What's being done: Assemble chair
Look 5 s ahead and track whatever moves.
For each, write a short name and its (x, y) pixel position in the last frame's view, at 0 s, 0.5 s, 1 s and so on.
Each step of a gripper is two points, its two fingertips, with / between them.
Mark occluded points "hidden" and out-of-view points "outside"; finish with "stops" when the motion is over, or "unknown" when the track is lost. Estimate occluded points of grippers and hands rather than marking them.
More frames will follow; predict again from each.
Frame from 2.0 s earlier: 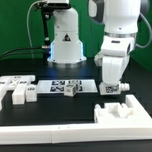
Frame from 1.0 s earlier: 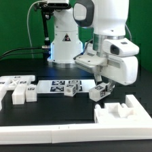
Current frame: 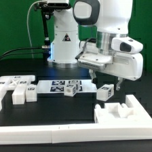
gripper: (115, 89)/(97, 84) (113, 88)/(101, 81) (105, 88)/(105, 80) (103, 87)/(114, 81) (95, 84)/(115, 82) (96, 83)/(118, 83) (95, 82)/(116, 84) (90, 82)/(111, 85) (92, 85)/(114, 86) (93, 85)/(114, 86) (92, 86)/(113, 89)

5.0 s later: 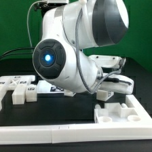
white chair leg with threaded end: (106, 92) (104, 93) (104, 90) (106, 85) (108, 79) (114, 76) (123, 78) (130, 80) (134, 83) (135, 95) (138, 98)
gripper: (92, 86)/(113, 89) (92, 89)/(112, 93) (98, 90)/(107, 92) (101, 74)/(111, 74) (102, 74)/(112, 74) (104, 74)/(116, 73) (116, 74)/(129, 72) (124, 75)/(136, 73) (126, 77)/(138, 75) (127, 90)/(139, 88) (131, 93)/(143, 91)

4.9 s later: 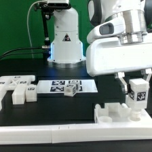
white chair leg with threaded end: (138, 98) (137, 98) (135, 99) (133, 100) (134, 103) stops
white chair seat: (119, 115) (117, 115) (116, 115) (115, 114) (116, 114) (118, 114) stops
gripper: (131, 92)/(142, 91) (130, 93)/(142, 92) (127, 94)/(139, 92) (126, 94)/(138, 92) (126, 100)/(137, 98) (125, 101)/(142, 99) (122, 101)/(149, 96) (125, 99)/(148, 96) (130, 98)/(143, 98) (133, 97)/(144, 99) (125, 96)/(150, 96)

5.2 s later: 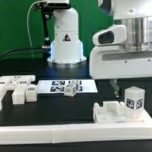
white chair leg with threaded end: (134, 104) (134, 104) (134, 104) (135, 105) (135, 105) (135, 106) stops
gripper: (123, 96)/outside (122, 101)/(144, 95) (128, 99)/(140, 97) (129, 97)/(142, 98) (132, 96)/(141, 99) (122, 96)/(151, 98) (122, 98)/(151, 96) (125, 99)/(147, 96) (130, 97)/(144, 97) (134, 94)/(143, 98) (129, 94)/(150, 101)

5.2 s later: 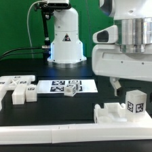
white chair leg with threaded end: (136, 107) (136, 107) (136, 107) (136, 107) (135, 106) (134, 107) (133, 107) stops
white chair seat: (119, 115) (119, 115) (119, 115) (119, 115) (118, 115) (117, 114) (116, 114) stops
gripper: (123, 96)/(151, 101) (120, 99)/(150, 98) (128, 99)/(145, 98) (130, 98)/(144, 99) (135, 96)/(143, 100) (137, 97)/(141, 101) (137, 97)/(139, 103) (135, 85)/(141, 93) (137, 83)/(144, 91) (118, 78)/(130, 83) (113, 78)/(133, 81)

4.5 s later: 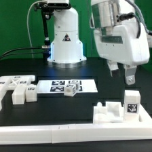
gripper: (118, 78)/(130, 83) (113, 78)/(133, 81) (92, 79)/(116, 80) (91, 80)/(117, 80) (69, 83)/(93, 83) (56, 87)/(80, 88) (41, 88)/(64, 89) (33, 91)/(55, 89) (29, 91)/(51, 89) (26, 90)/(48, 89) (26, 91)/(48, 89)

